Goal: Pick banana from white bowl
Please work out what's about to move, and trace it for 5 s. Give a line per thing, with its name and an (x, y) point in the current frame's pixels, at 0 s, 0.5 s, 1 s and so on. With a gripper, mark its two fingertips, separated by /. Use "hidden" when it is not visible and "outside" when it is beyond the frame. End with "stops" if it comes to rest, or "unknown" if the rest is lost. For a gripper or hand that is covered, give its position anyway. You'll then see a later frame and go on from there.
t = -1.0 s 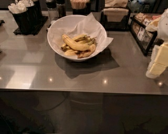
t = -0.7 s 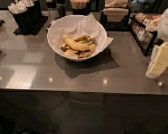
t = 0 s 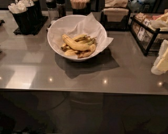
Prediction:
robot gripper with cream fingers: (155, 72)/(152, 25) (152, 64)/(149, 20) (148, 62)/(144, 21) (133, 58)/(133, 22) (117, 55)/(119, 23) (104, 53)/(107, 24) (96, 51)/(101, 25) (93, 50)/(96, 28) (91, 47)/(93, 35) (87, 46)/(89, 36) (83, 47)/(85, 35)

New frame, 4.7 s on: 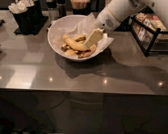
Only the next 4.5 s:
yellow banana: (75, 45) (75, 45) (75, 45) (75, 45) (75, 45) (75, 45) (76, 42) (78, 39) (80, 36) (88, 35)
robot gripper with cream fingers: (85, 46)/(87, 36) (82, 48)/(84, 35) (80, 48)/(82, 35) (77, 52)/(80, 39) (76, 54)/(79, 42) (76, 52)/(79, 41) (79, 50)/(81, 40) (83, 48)/(85, 38) (87, 45)/(89, 36) (96, 47)/(98, 36)

